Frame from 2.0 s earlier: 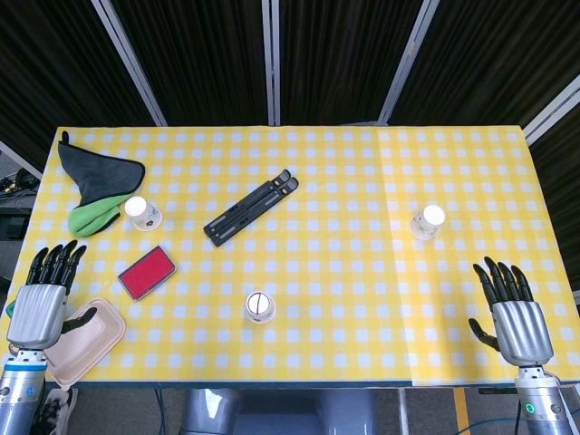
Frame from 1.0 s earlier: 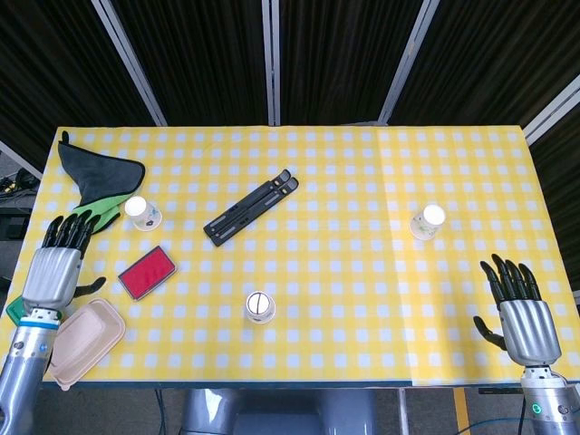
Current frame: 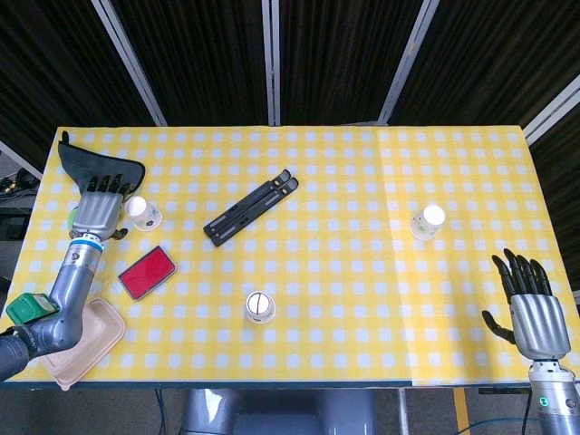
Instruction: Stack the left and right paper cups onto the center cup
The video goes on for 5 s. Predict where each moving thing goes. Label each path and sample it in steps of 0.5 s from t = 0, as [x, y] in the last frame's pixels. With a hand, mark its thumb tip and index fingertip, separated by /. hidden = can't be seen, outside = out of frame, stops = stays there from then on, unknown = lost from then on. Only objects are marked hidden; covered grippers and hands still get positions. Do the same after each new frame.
white paper cup with blue print: [143, 214] [143, 214] [149, 212] [180, 214] [227, 253] [257, 291] [261, 299] [259, 303] stops
left robot hand: [126, 230]/[130, 185] [132, 228]/[137, 188] [138, 222]/[144, 189] [167, 224]/[177, 193] [211, 261]/[229, 234] [240, 297]/[264, 272] [244, 304]/[269, 279] [242, 309]/[268, 282] [231, 308]/[261, 266] [180, 299]/[196, 244] [142, 296]/[146, 238]
right robot hand: [483, 312]/[493, 256] [486, 310]/[496, 255] [487, 310]/[497, 255] [486, 310]/[496, 255] [488, 309]/[500, 254] [492, 309]/[505, 253] [492, 309]/[506, 253] [492, 309]/[505, 253] [492, 308]/[506, 252] [489, 301]/[501, 245] [448, 265]/[449, 219]

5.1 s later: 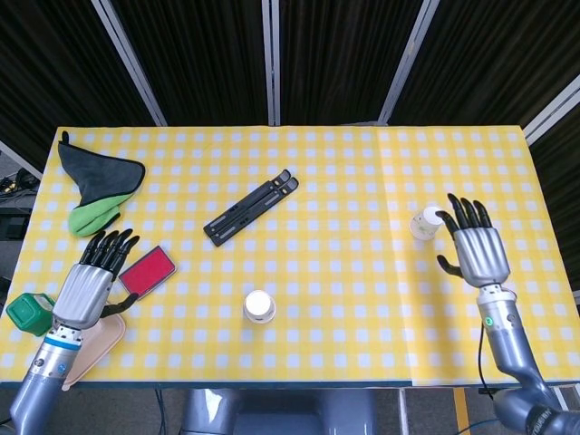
white paper cup with green print: [427, 222] [427, 222] [427, 224] [426, 223] [426, 223] [422, 223] [395, 231] [344, 248] [302, 258] [289, 271] [276, 288]
left robot hand: [137, 295]/[139, 237] [131, 292]/[131, 234] [133, 292]/[135, 234] [132, 292]/[134, 233] [133, 292]/[134, 233] [133, 292]/[135, 233] [132, 291]/[133, 233] [130, 292]/[131, 233] [127, 290]/[128, 231] [126, 289]/[126, 230] [128, 293]/[129, 234]
right robot hand: [439, 256]/[437, 213] [426, 225]/[426, 189] [435, 226]/[435, 196] [432, 224]/[432, 192] [433, 229]/[433, 198] [431, 233]/[431, 202] [406, 238]/[403, 210] [358, 256]/[349, 226] [316, 267]/[304, 237] [303, 279]/[290, 248] [292, 296]/[278, 265]

